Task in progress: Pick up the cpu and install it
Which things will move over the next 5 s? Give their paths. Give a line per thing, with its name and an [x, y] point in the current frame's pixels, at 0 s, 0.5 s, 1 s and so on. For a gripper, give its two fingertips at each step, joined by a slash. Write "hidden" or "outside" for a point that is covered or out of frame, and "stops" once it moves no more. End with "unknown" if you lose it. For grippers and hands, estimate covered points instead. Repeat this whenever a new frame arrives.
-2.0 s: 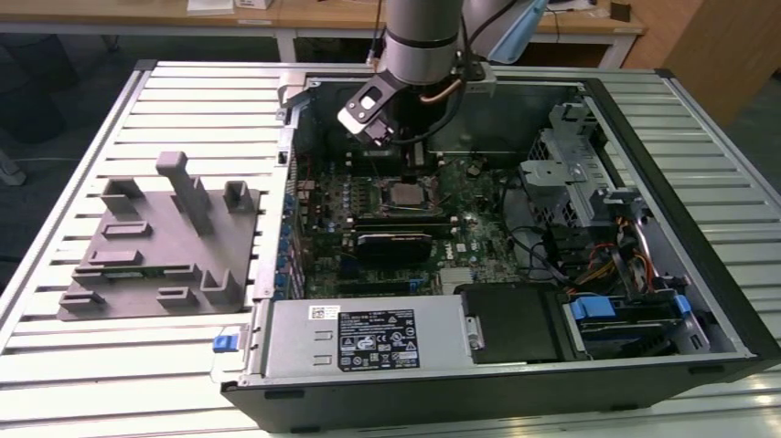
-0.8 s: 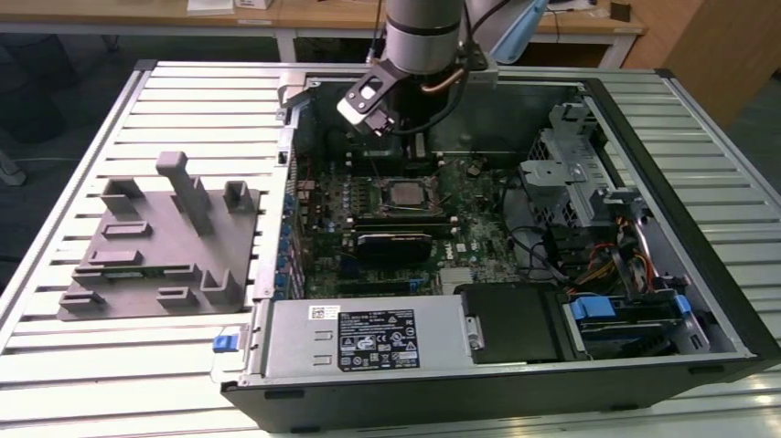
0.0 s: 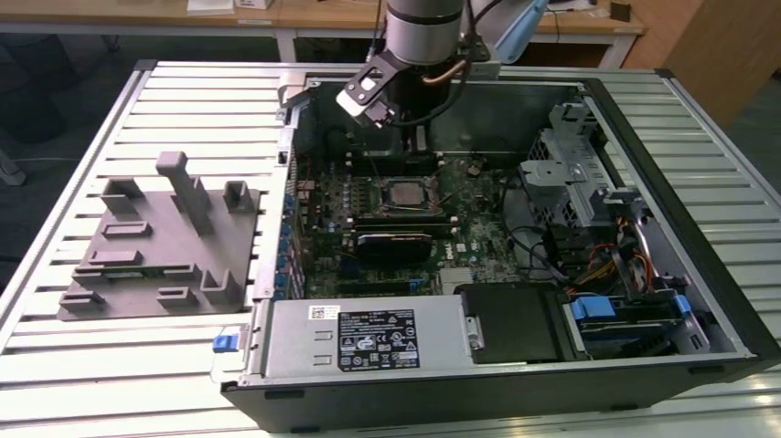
gripper: [409, 175]/[409, 175] [410, 170]/[410, 170] [411, 167]/[411, 167] [411, 171]/[411, 171] [411, 172]/[411, 171] [415, 172]/[415, 171] [416, 171]/[416, 171] [417, 166]/[417, 166] [418, 165]/[418, 165] [423, 165]/[422, 165] [427, 165]/[427, 165]

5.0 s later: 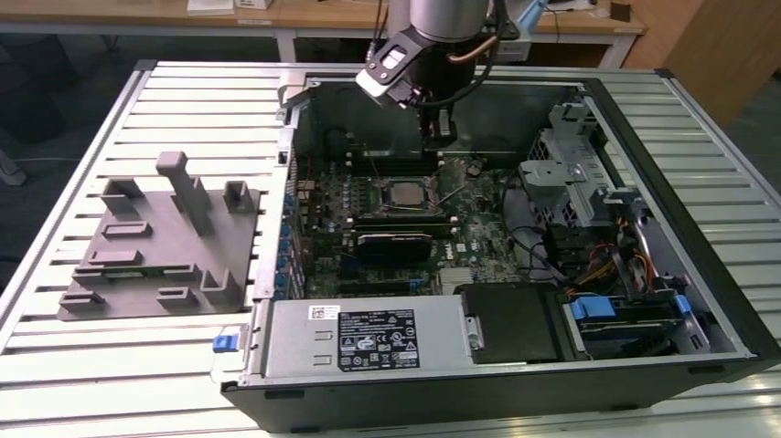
gripper: [427, 165]/[427, 165] [432, 165]/[432, 165] [438, 165]/[438, 165] [441, 165]/[441, 165] [448, 166]/[447, 166] [450, 167]/[450, 167] [453, 168]/[453, 168] [455, 169]/[455, 168] [457, 169]/[457, 169] stops

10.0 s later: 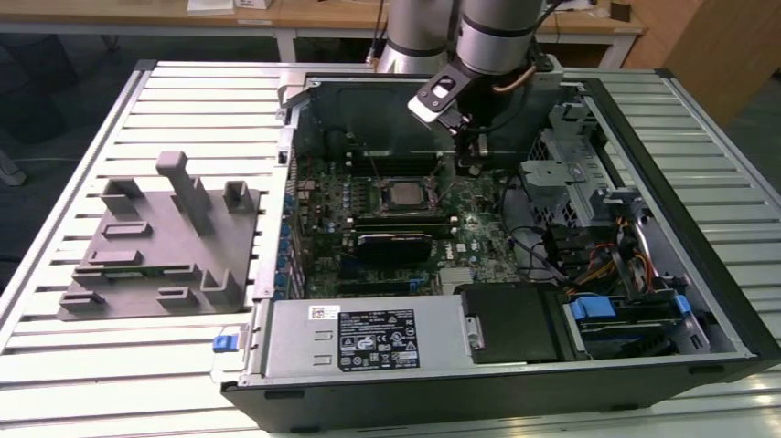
metal CPU socket locking lever: [445, 191] [442, 190] [439, 189] [436, 189] [433, 188] [429, 187] [425, 187] [420, 188] [416, 190] [413, 192] [410, 195]
gripper: [458, 178]/[458, 178] [454, 178]/[454, 178] [449, 178]/[449, 178] [444, 178]/[443, 178] [439, 179]/[439, 178] [433, 180]/[433, 179] [424, 181]/[424, 181] [416, 182]/[416, 182] [408, 182]/[408, 182] [395, 183]/[395, 183] [390, 186]/[390, 186]

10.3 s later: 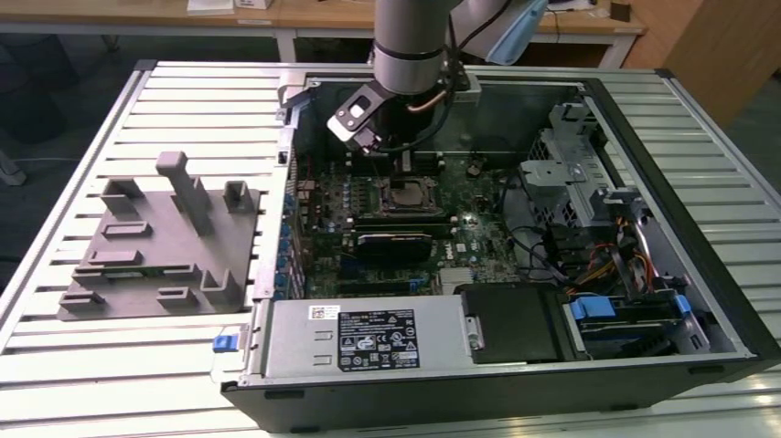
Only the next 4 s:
gripper: [397, 190]/[397, 190] [397, 187]/[397, 187] [400, 187]/[400, 187] [405, 187]/[404, 187] [408, 187]/[408, 187] stops

